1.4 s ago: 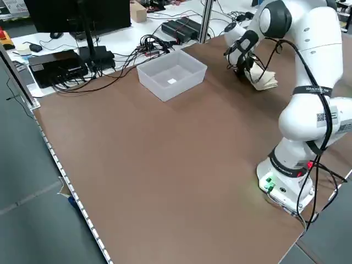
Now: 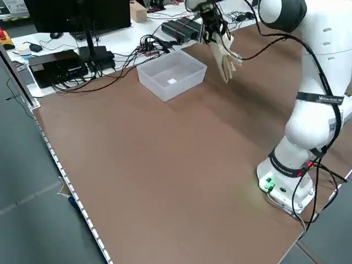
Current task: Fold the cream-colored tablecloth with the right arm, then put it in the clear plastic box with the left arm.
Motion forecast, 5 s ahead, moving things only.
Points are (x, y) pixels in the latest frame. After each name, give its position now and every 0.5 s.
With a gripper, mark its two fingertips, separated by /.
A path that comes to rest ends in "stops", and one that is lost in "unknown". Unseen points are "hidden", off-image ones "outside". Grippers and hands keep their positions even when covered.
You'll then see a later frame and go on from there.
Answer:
cream-colored tablecloth: (224, 55) (211, 57) (197, 58) (188, 61) (179, 64) (177, 67) (175, 70) (174, 73) stops
black robot gripper: (215, 42)/(218, 41) (206, 44)/(210, 42) (197, 46)/(201, 44) (188, 51)/(192, 49) (179, 56)/(184, 54) (174, 53)/(184, 53) (169, 50)/(184, 51) (166, 43)/(184, 45) (168, 15)/(186, 18) (183, 12)/(201, 11) (192, 12)/(210, 8)

